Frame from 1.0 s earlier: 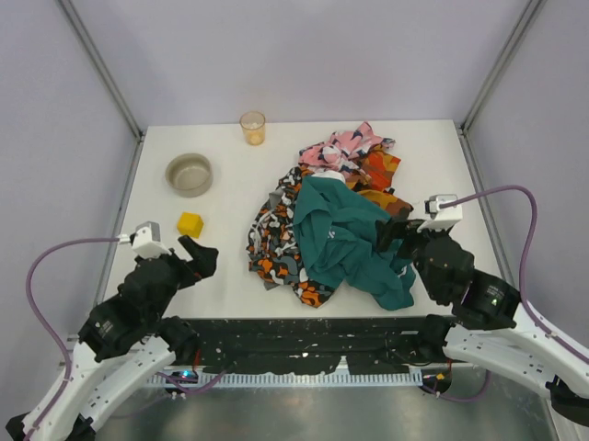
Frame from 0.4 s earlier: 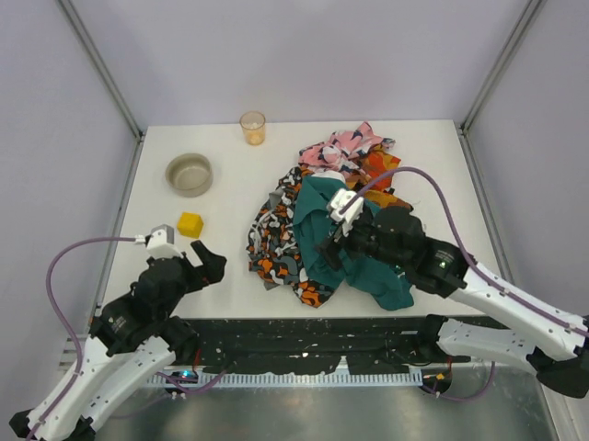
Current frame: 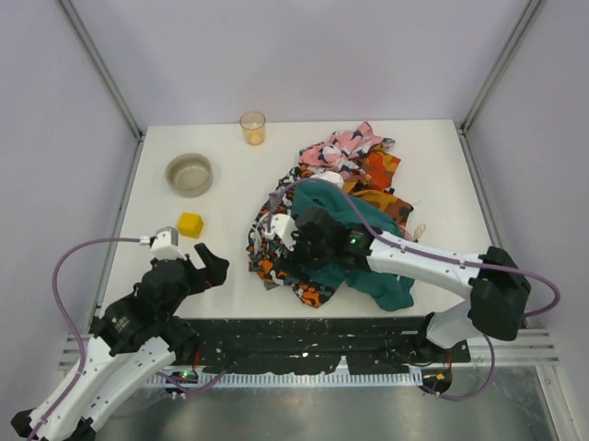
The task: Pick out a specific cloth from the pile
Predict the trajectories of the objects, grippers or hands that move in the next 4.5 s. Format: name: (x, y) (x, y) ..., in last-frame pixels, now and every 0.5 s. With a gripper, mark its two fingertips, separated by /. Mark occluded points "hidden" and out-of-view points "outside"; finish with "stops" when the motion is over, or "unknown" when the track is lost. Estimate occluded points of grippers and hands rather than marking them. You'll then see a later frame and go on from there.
gray cloth: (287, 239) (287, 239) (287, 239) (291, 237) (288, 229) (268, 205) (225, 194) (240, 236) (244, 243) (244, 243)
teal cloth: (351, 243) (352, 251) (388, 240) (401, 248) (403, 250) (409, 255) (413, 255) stops
black, orange and white camouflage cloth: (283, 239) (286, 241) (319, 220) (337, 216) (341, 215) (355, 212) (357, 212) (353, 214) (348, 220) (348, 221)
orange and brown camouflage cloth: (377, 186) (376, 190) (355, 197) (354, 202) (356, 200) (361, 196) (362, 196) (361, 197) (355, 204) (353, 205)
white cloth: (328, 181) (318, 188) hidden hidden hidden (361, 216) (362, 217) (385, 191) (394, 186) (397, 186)
left gripper: (199, 245)/(227, 263) (200, 245)/(229, 263) (235, 237)/(255, 264) (272, 227)/(281, 256) (287, 205)/(287, 223) (248, 187)/(247, 194) (205, 183)/(205, 192) (240, 213)/(239, 226) (239, 210)/(237, 247) (217, 236)/(204, 265)
right gripper: (280, 261)/(300, 278) (281, 258)/(290, 265) (349, 216)/(352, 224) (377, 210)/(380, 219) (380, 214)/(384, 221) (389, 223)/(395, 229) (390, 223)/(396, 230) (389, 220)/(395, 227) (408, 182)/(398, 215) (442, 181)/(420, 209)

